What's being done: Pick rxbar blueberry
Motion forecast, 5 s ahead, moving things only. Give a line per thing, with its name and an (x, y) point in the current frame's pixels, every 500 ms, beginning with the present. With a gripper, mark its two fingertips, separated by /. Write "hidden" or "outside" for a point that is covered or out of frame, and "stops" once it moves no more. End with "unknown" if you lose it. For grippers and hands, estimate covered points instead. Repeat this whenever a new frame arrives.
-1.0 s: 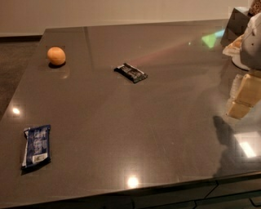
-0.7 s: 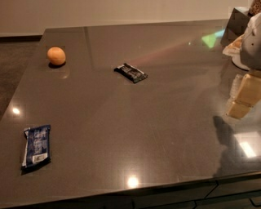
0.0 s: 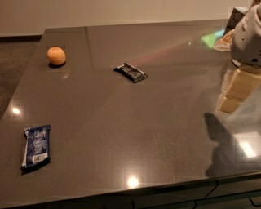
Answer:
robot gripper: (219, 115)/(215, 48) (183, 109)/(173, 48) (147, 103)/(130, 47) (123, 119)/(101, 64) (98, 140)/(72, 89) (81, 151)/(51, 100) (66, 161)/(35, 111) (59, 167)/(32, 116) (51, 173)/(29, 120) (44, 168)/(31, 131) (40, 163)/(33, 138)

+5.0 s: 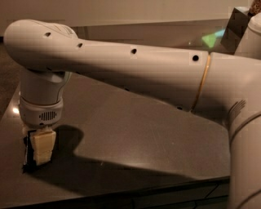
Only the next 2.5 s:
blue snack bar: (38, 148) (44, 143) (49, 135) (51, 124) (53, 110) (55, 100)
robot gripper: (40, 163)/(33, 138) (46, 157)/(39, 134) (49, 149)/(43, 126) (51, 138)/(44, 115) (55, 125)/(46, 101) (57, 114)/(48, 91)

